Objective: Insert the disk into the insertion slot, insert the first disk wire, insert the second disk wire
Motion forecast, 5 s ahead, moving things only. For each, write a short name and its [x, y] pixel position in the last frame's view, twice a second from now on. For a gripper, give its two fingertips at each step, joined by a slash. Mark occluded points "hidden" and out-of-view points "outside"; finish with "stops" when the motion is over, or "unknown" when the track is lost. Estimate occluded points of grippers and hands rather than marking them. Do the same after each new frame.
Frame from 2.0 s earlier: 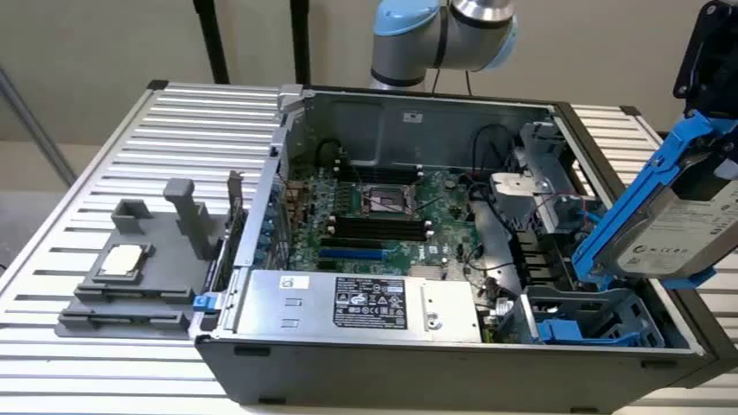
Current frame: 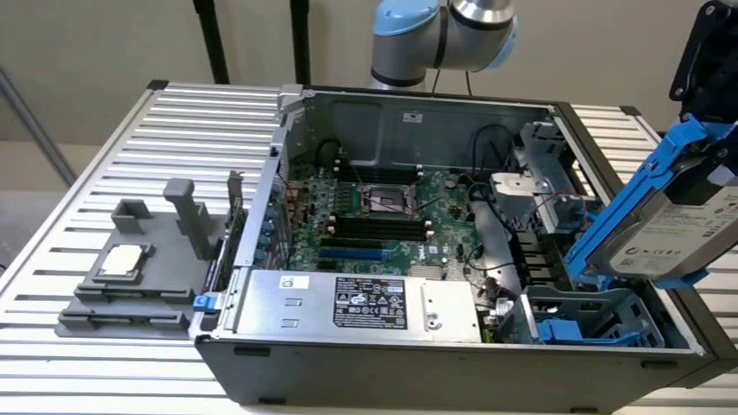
hard disk in blue caddy: [684, 212] [675, 220] [667, 228] [659, 235] [657, 238] [656, 239] [654, 240] [652, 242] [650, 245] [649, 248] [649, 251]
gripper: [668, 170]/[686, 193] [668, 184]/[687, 209] [655, 192]/[672, 217] [643, 197]/[660, 222] [640, 201]/[657, 226] [639, 202]/[656, 227] [637, 204]/[654, 229] [633, 206]/[649, 231] stops

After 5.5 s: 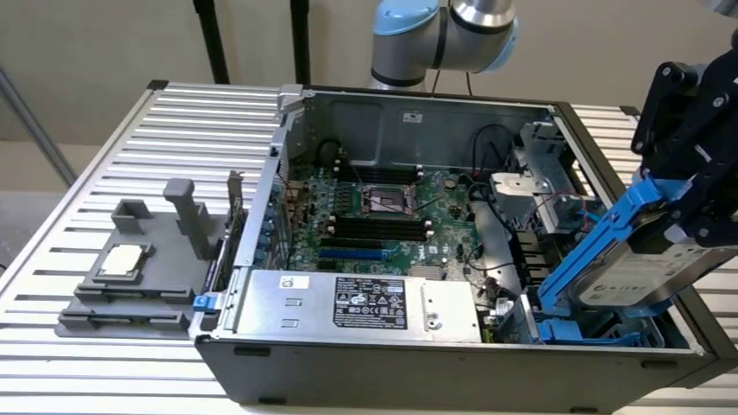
gripper: [633, 217]/[649, 242] [631, 219]/[646, 245] [631, 222]/[645, 248] [630, 225]/[644, 251] [629, 226]/[643, 252] [627, 227]/[641, 252] stops

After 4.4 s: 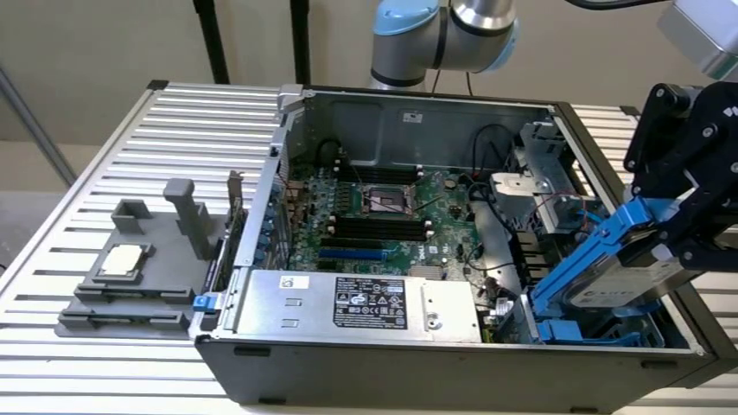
hard disk in blue caddy: [637, 264] [637, 265] [637, 266] [635, 268] [633, 269] [631, 271] [628, 273] [626, 274] [624, 276] [618, 281] [610, 287]
gripper: [624, 230]/[638, 256] [626, 231]/[640, 258] [625, 234]/[639, 260] [623, 235]/[636, 261] [621, 235]/[634, 261] [618, 237]/[632, 263] [616, 239]/[629, 265] [613, 242]/[626, 268] [611, 244]/[624, 270] [610, 245]/[623, 271] [608, 242]/[624, 276]

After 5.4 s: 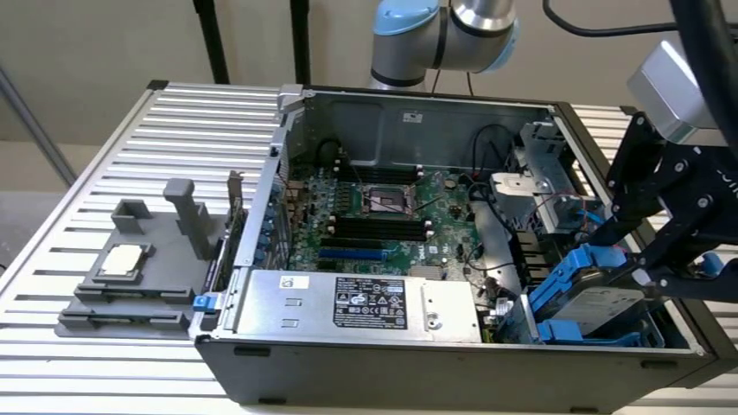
gripper: [607, 242]/[623, 277] [605, 244]/[622, 279] [601, 251]/[617, 285] [597, 257]/[613, 291] [598, 262]/[610, 288] [599, 261]/[610, 287] [602, 256]/[614, 282] [602, 256]/[614, 282] [598, 262]/[610, 287] [594, 265]/[606, 291] [593, 261]/[609, 295]

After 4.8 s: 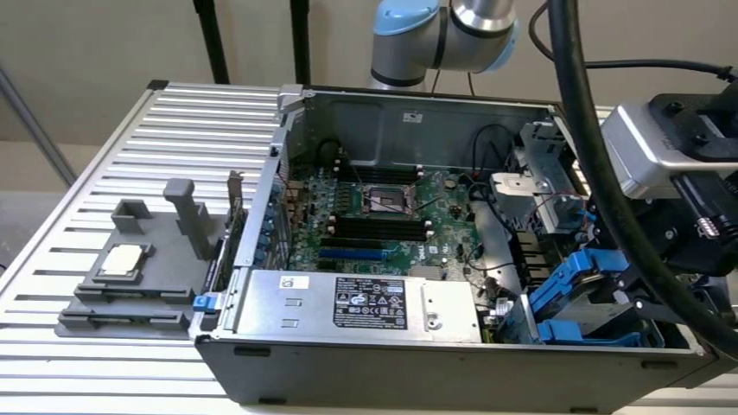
gripper: [594, 264]/[606, 292] [593, 262]/[608, 294] [594, 265]/[606, 291] [595, 263]/[607, 289] [606, 250]/[619, 277] [607, 250]/[620, 276] [606, 253]/[619, 279] [601, 259]/[614, 285] [599, 262]/[611, 287] [595, 262]/[608, 288] [592, 261]/[605, 286]

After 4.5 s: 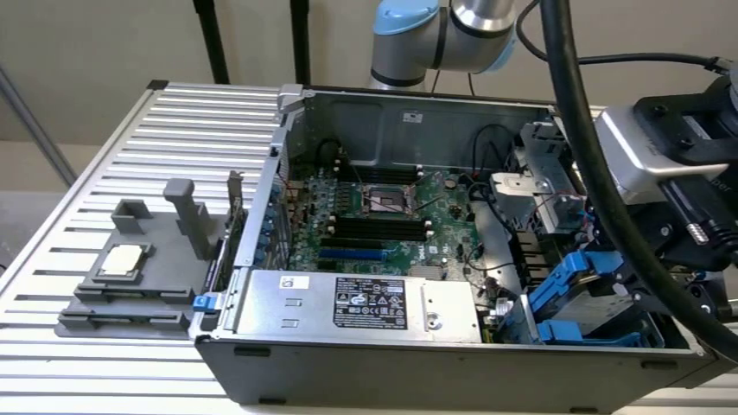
hard disk in blue caddy: [602, 295] [601, 295] [600, 295] [601, 291] [603, 287] [608, 278] [615, 269] [619, 258] [618, 245] [618, 235] [621, 231]
gripper: [595, 262]/[608, 288] [592, 261]/[605, 286] [592, 258]/[606, 283] [597, 250]/[612, 275] [599, 244]/[615, 269] [604, 235]/[620, 260] [614, 222]/[631, 247] [629, 202]/[648, 228] [642, 185]/[662, 212] [649, 177]/[670, 203] [654, 170]/[675, 196]

